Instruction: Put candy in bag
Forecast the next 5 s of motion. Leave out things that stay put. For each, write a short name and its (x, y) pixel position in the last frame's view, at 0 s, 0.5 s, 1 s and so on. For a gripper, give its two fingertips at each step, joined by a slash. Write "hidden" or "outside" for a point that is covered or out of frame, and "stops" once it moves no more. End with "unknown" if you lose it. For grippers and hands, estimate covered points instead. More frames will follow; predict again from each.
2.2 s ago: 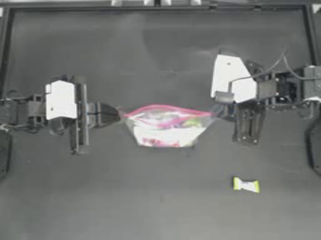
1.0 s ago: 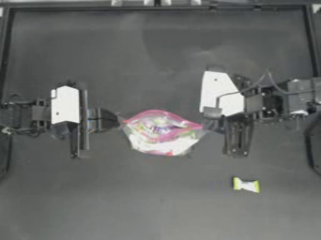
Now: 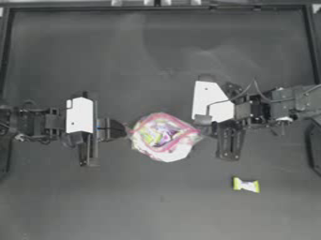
left gripper: (131, 129)/(131, 132) (135, 132)/(135, 135) (137, 133)/(137, 136) stops
right gripper: (196, 130)/(196, 133) (194, 132)/(194, 135) (193, 132)/(193, 135) (192, 129)/(193, 140) (191, 125)/(192, 146) (197, 119)/(198, 148) (217, 112)/(218, 145) (240, 108)/(240, 142) (259, 123)/(260, 156) (268, 146)/(267, 174) (263, 156)/(261, 182)

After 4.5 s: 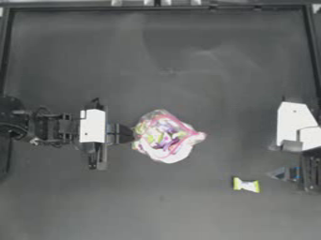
green and white wrapped candy: (246, 185) (246, 185) (246, 185) (246, 185) (246, 185) (246, 185) (246, 184) (243, 182) (239, 180) (226, 171) (201, 148)
right gripper: (268, 147)/(267, 174) (263, 157)/(261, 182) (258, 166)/(255, 189) (247, 173)/(245, 194) (238, 176)/(236, 196) (235, 177)/(233, 195) (235, 178)/(234, 192) (234, 180)/(233, 186) (232, 178)/(232, 184) (225, 169)/(224, 174) (201, 146)/(201, 152)

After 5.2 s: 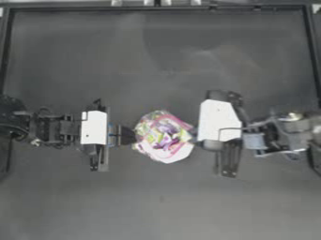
green and white wrapped candy: (190, 137) (177, 135) (164, 134) (158, 132) (160, 130) (161, 130) (162, 129) (161, 130) stops
left gripper: (140, 135)/(140, 138) (140, 135)/(140, 138) (140, 135)/(140, 138) (140, 135)/(140, 138) (140, 135)/(140, 138) (141, 134)/(141, 137) (140, 131)/(140, 134) (137, 129)/(137, 132) (132, 130)/(132, 133) (130, 130)/(130, 134) (130, 122)/(130, 136)
right gripper: (190, 136)/(190, 141) (177, 134)/(177, 140) (164, 132)/(164, 138) (158, 128)/(157, 138) (156, 121)/(154, 144) (162, 114)/(157, 144) (171, 108)/(166, 138) (175, 109)/(169, 139) stops

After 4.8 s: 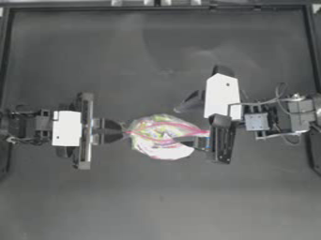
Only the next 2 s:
left gripper: (130, 128)/(130, 135) (130, 114)/(130, 137) (123, 102)/(123, 136) (108, 98)/(109, 132) (100, 97)/(101, 133)
right gripper: (174, 110)/(169, 139) (176, 110)/(172, 140) (181, 111)/(179, 142) (192, 114)/(194, 144) (200, 113)/(203, 145)

